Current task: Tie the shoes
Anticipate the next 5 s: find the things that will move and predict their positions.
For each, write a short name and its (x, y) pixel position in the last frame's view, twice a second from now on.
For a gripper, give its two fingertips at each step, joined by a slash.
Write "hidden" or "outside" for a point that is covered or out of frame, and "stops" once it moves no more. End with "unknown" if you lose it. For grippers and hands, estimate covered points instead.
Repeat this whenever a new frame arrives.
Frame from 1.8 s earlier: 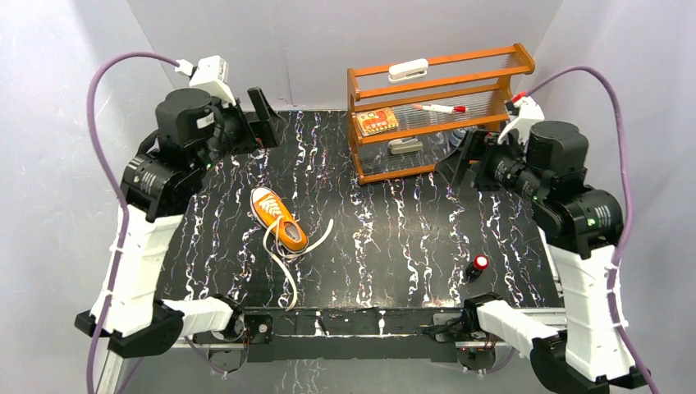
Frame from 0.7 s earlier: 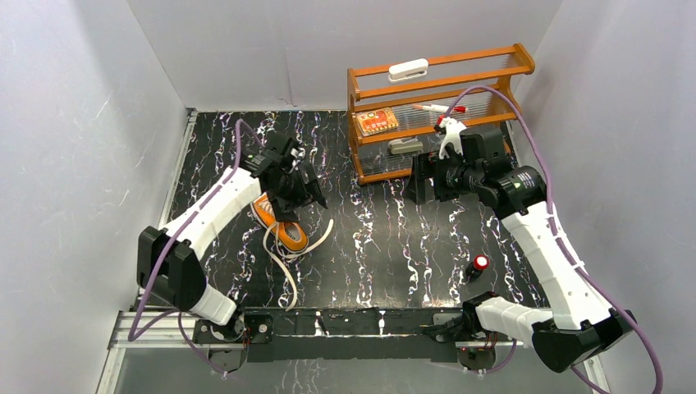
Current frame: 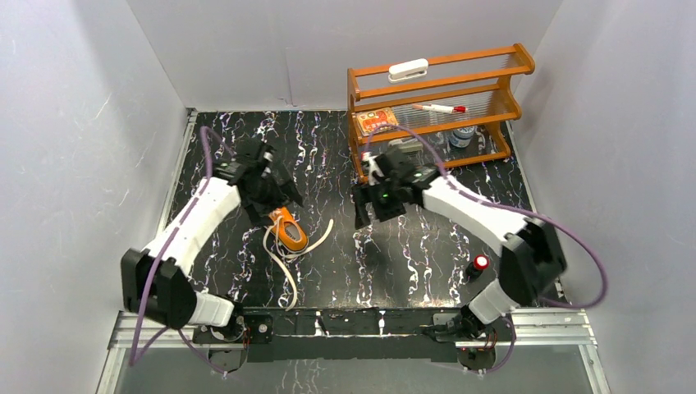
orange sneaker with white laces: (280, 220) (280, 220) (280, 220) (280, 220) (280, 220) (280, 221) (280, 221) (325, 240) (354, 252) (359, 255) (359, 255)
robot's left gripper: (274, 223)/(302, 205) (264, 220)/(292, 200) (264, 228)/(292, 209) (262, 222)/(290, 203) (256, 223)/(280, 200) (283, 230)/(299, 218) (298, 233)/(311, 227) (321, 239)/(324, 238) (363, 273)/(365, 273) (337, 267)/(362, 274) (314, 262)/(342, 257)
robot's right gripper: (357, 225)/(380, 219) (325, 224)/(346, 222) (339, 225)/(339, 225) (330, 233)/(330, 233) (330, 179)/(330, 179) (355, 140)/(355, 140) (360, 142)/(360, 142) (370, 141)/(370, 141) (419, 159)/(419, 159) (427, 181)/(427, 181) (425, 181)/(425, 181)

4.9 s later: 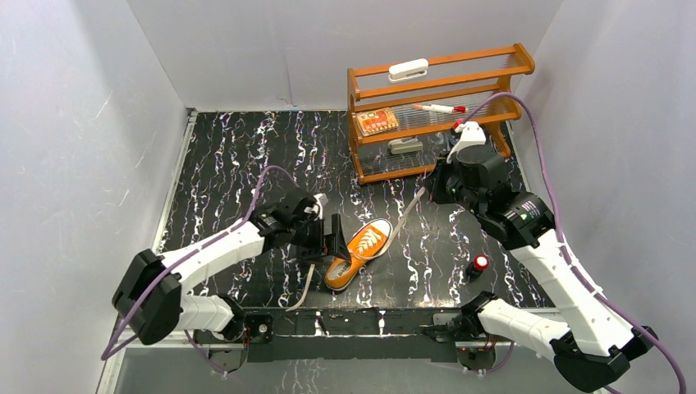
robot's left gripper: (324, 263)/(351, 258) (360, 269)/(385, 271) (300, 247)/(327, 246) (306, 254)/(322, 256) (314, 252)/(327, 256) (316, 251)/(318, 251) (329, 233)/(330, 234) (327, 235)/(329, 236) (326, 240)/(327, 240) (336, 225)/(337, 225) (349, 228)/(350, 229)
robot's right gripper: (425, 180)/(425, 180) (424, 179)/(424, 179) (423, 179)/(423, 179) (419, 180)/(419, 180) (419, 180)/(419, 180) (420, 180)/(420, 180) (374, 175)/(374, 175) (371, 161)/(371, 161) (339, 170)/(339, 170) (344, 163)/(344, 163) (352, 175)/(352, 175)

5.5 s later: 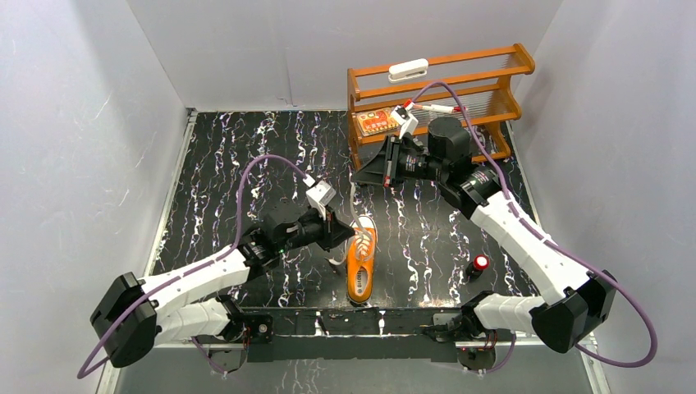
robot's left gripper: (354, 230)/(355, 230) (358, 227)/(359, 228) (361, 224)/(362, 225) (363, 223)/(366, 225) (365, 223)/(367, 225) (317, 224)/(341, 229) (310, 246)/(326, 252) (317, 251)/(329, 259) (329, 247)/(330, 249) (340, 226)/(341, 227) (357, 225)/(358, 226)
robot's right gripper: (351, 176)/(351, 176) (353, 176)/(353, 176) (352, 177)/(352, 177) (352, 178)/(352, 178) (353, 178)/(353, 178) (368, 177)/(368, 177) (369, 177)/(369, 177) (370, 173)/(370, 173) (370, 173)/(370, 173) (363, 167)/(363, 167) (356, 171)/(356, 171)

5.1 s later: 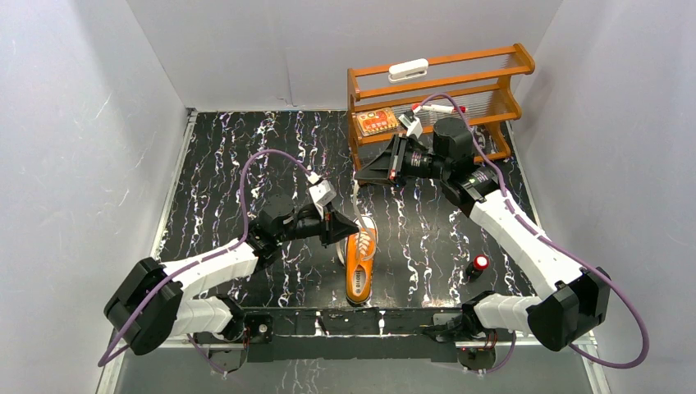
robot's left gripper: (359, 227)/(360, 228) (362, 224)/(363, 226) (343, 218)/(355, 226) (338, 244)/(351, 242) (350, 234)/(352, 234) (359, 245)/(360, 245) (356, 250)/(357, 251) (354, 249)/(356, 250) (355, 249)/(356, 250) (351, 245)/(352, 246) (355, 228)/(356, 229)
robot's right gripper: (355, 174)/(355, 174) (354, 173)/(354, 173) (360, 175)/(360, 175) (373, 178)/(373, 178) (370, 177)/(370, 177) (340, 160)/(340, 160) (300, 197)/(311, 199) (354, 205)/(367, 205) (335, 238)/(347, 242) (352, 208)/(352, 208) (395, 206)/(395, 206)

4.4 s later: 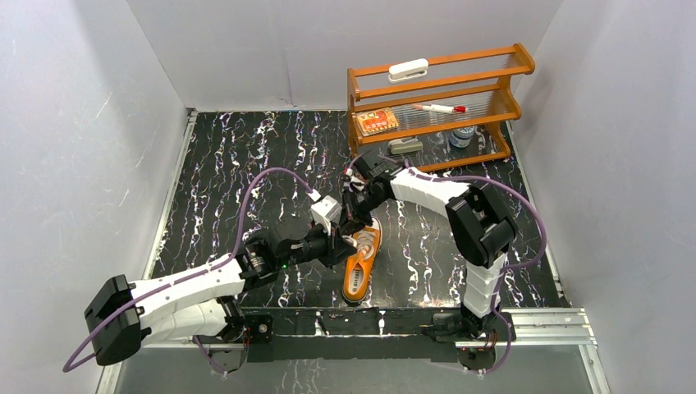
robot's left gripper: (356, 248)/(357, 249) (351, 235)/(353, 235) (350, 227)/(354, 228) (350, 238)/(367, 242) (362, 245)/(375, 249) (363, 248)/(377, 252) (364, 248)/(377, 251) (353, 236)/(368, 239) (357, 240)/(365, 241) (360, 243)/(368, 245) (355, 250)/(366, 252)
robot's right gripper: (336, 237)/(336, 237) (373, 194)/(373, 194) (393, 224)/(393, 224) (391, 229)/(398, 229) (402, 230)/(414, 223) (405, 233)/(413, 226) (404, 231)/(404, 231) (388, 240)/(388, 240) (394, 245)/(394, 245) (387, 246)/(387, 246) (378, 247)/(378, 247)

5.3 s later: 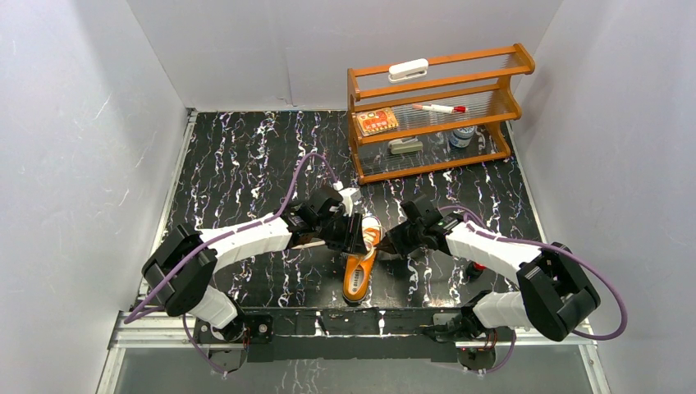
robot's left gripper: (355, 250)/(367, 252) (361, 250)/(366, 252) (356, 250)/(357, 251) (368, 252)/(369, 253) (371, 251)/(372, 252) (370, 246)/(374, 249) (309, 227)/(329, 236) (331, 239)/(340, 256) (344, 242)/(345, 244) (315, 234)/(316, 234) (275, 265)/(277, 264)
robot's right gripper: (378, 246)/(378, 246) (375, 244)/(375, 244) (373, 229)/(390, 243) (358, 234)/(384, 247) (358, 250)/(377, 261) (367, 263)/(367, 263) (379, 242)/(379, 242) (378, 240)/(378, 240) (381, 240)/(381, 240) (397, 251)/(397, 251) (429, 268)/(429, 268)

